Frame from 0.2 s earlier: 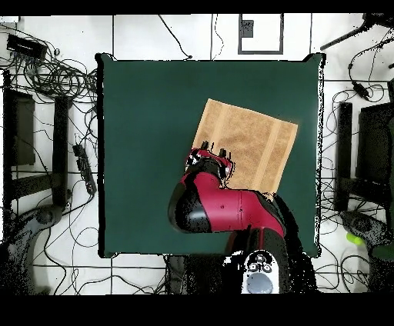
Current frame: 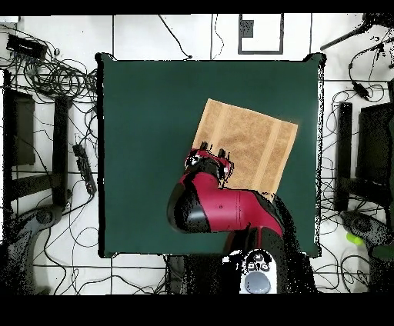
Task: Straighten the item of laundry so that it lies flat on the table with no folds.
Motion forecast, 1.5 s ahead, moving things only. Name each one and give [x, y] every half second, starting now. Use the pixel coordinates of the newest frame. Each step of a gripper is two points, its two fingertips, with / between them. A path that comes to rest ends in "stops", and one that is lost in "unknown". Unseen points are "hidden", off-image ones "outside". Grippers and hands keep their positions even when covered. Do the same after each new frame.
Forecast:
gripper: [210, 143]/[223, 149] [200, 144]/[212, 149] [196, 144]/[209, 149] [205, 140]/[218, 144]

